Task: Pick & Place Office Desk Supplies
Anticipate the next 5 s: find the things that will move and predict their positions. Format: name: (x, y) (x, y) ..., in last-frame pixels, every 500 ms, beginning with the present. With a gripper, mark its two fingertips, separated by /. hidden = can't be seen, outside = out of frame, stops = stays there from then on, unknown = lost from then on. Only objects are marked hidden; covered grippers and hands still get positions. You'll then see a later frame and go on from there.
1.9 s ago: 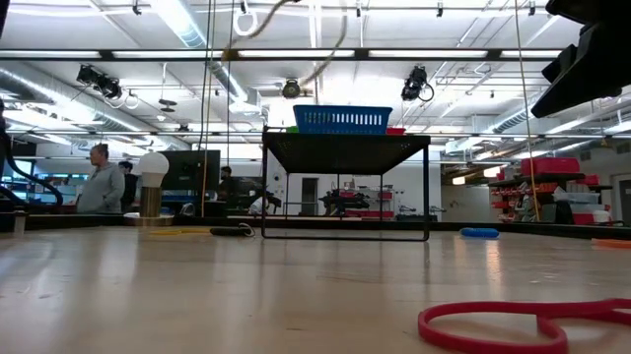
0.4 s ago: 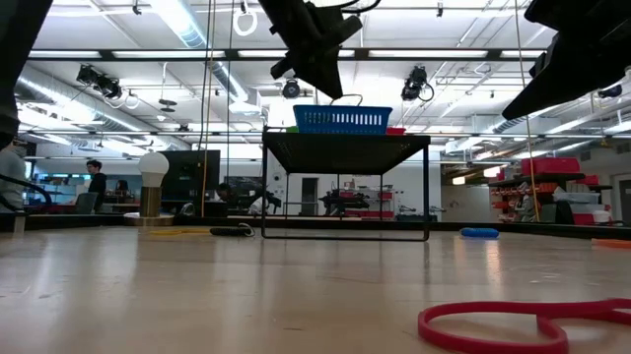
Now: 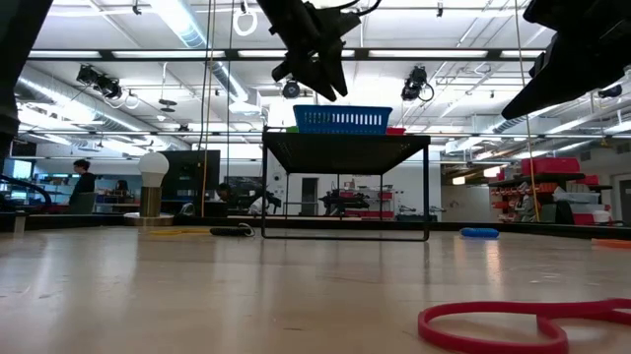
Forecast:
small blue oblong item: (479, 233) (479, 233) (479, 233) (479, 233) (479, 233) (479, 233) (480, 233) (475, 200) hidden hidden hidden
robot's left gripper: (335, 97)/(345, 92) (295, 65)/(298, 64) (260, 72)/(260, 72) (244, 90)/(244, 89) (243, 86)/(243, 85) (243, 99)/(243, 99) (242, 102)/(242, 101) (241, 104)/(241, 103) (241, 111)/(241, 110) stops
robot's right gripper: (505, 116)/(504, 116) (505, 116)/(504, 116) (490, 125)/(490, 125) (478, 158)/(479, 158) (488, 195)/(498, 198) (487, 218)/(499, 220) (480, 223)/(491, 225) (486, 228)/(488, 228) (431, 115)/(432, 115) (374, 132)/(377, 133) (373, 110)/(385, 115)

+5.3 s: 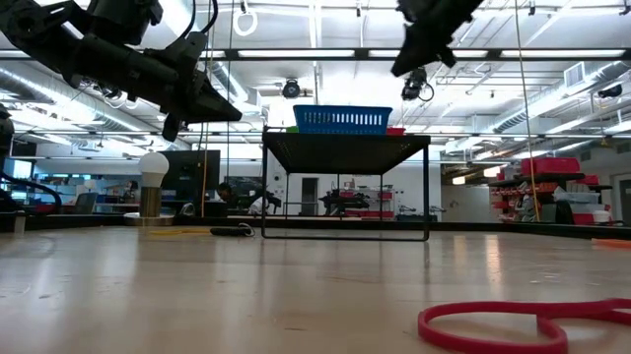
yellow rubber band: (180, 232) (180, 232) (180, 232) (184, 224) (210, 173) (267, 96) (309, 89) (350, 94) hidden hidden hidden
robot's left gripper: (241, 116)/(241, 116) (198, 172)/(200, 171) (186, 214)/(195, 212) (181, 233)/(183, 233) (215, 144)/(215, 144) (270, 63)/(270, 63) (320, 54)/(320, 54) (348, 61)/(349, 61) (337, 103)/(339, 102) (334, 94)/(342, 86) (329, 79)/(336, 66)
robot's right gripper: (391, 73)/(393, 76) (428, 81)/(428, 82) stops

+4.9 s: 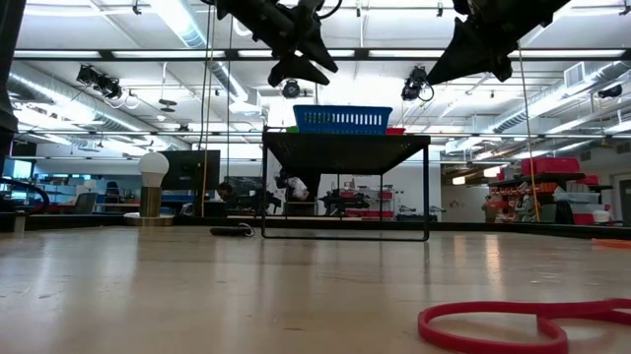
robot's left gripper: (328, 82)/(336, 70) (334, 67)/(340, 52) (327, 46)/(330, 35) (341, 33)/(342, 29) (294, 8)/(294, 8) (195, 9)/(195, 9) outside outside outside outside outside
robot's right gripper: (428, 82)/(428, 82) (426, 86)/(426, 86) (425, 85)/(426, 85) (424, 83)/(425, 84) (418, 78)/(418, 79) (418, 79)/(419, 80) (419, 81)/(420, 81) (420, 81)/(421, 82) (420, 81)/(421, 82) (419, 85)/(420, 85) (418, 89)/(418, 90)

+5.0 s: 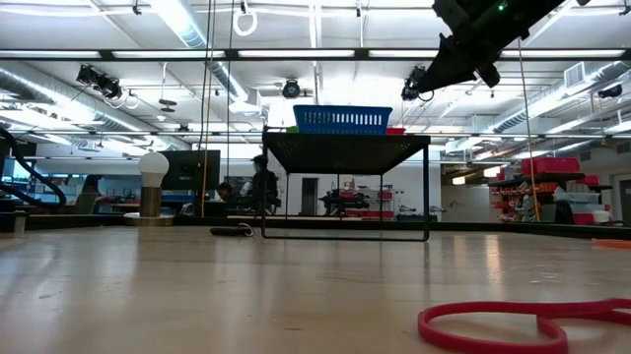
small yellow box: hidden (83, 12) (173, 25) (281, 55) (314, 92) (315, 113) hidden hidden hidden hidden hidden
robot's left gripper: outside (40, 33)/outside (197, 15)/outside (295, 33)/(305, 25) (310, 83)/(321, 77) (312, 103)/(323, 99) (309, 103)/(325, 99) (306, 79)/(322, 75) (297, 70)/(298, 70) (263, 78)/(263, 78) (254, 83)/(254, 82)
robot's right gripper: (418, 89)/(418, 90) (417, 91)/(418, 91) (417, 91)/(418, 91) (417, 91)/(418, 91) (417, 90)/(418, 91) (417, 90)/(417, 91) (416, 90)/(417, 90) (416, 90)/(417, 90) (454, 116)/(455, 116) (564, 190)/(566, 191) (601, 240)/(612, 240)

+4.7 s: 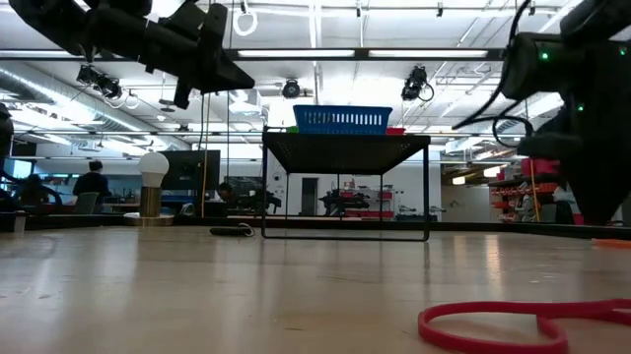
orange rubber band: (615, 243) (617, 243) (548, 168) (449, 133) (343, 108) hidden hidden hidden hidden hidden hidden
robot's left gripper: (254, 83)/(254, 83) (254, 83)/(254, 83) (250, 87)/(250, 87) (239, 77)/(239, 77) (238, 78)/(239, 78) (239, 78)/(239, 77) (239, 76)/(239, 75) (239, 74)/(239, 74) (237, 60)/(237, 60) (222, 73)/(222, 73) (209, 188)/(216, 184)
robot's right gripper: (591, 223)/(599, 223) (598, 247)/(607, 248) (544, 185)/(545, 185) (421, 54)/(421, 54) (341, 90)/(341, 90) (328, 123)/(330, 123) (342, 73)/(349, 78) (375, 55)/(376, 56) (400, 56)/(401, 57) (402, 52)/(403, 53) (403, 52)/(404, 53)

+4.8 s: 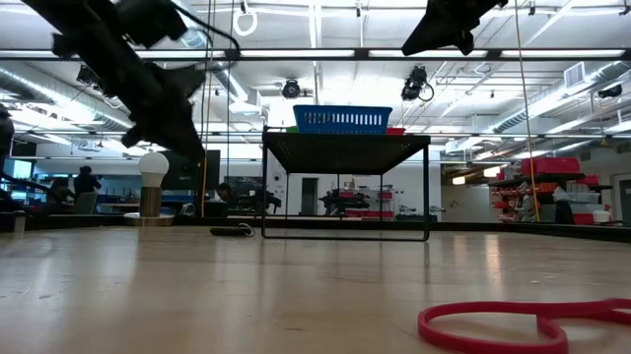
black oblong item with metal ring: (231, 231) (237, 231) (242, 231) stops
robot's left gripper: (201, 158)/(204, 156) (215, 219)/(226, 215) (211, 230)/(215, 229) (170, 218)/(171, 218) (164, 214)/(170, 213) (174, 195)/(177, 194) (195, 197)/(199, 193) (219, 195)/(222, 191) (220, 195)/(225, 189) (231, 202)/(241, 191) (226, 220)/(237, 214)

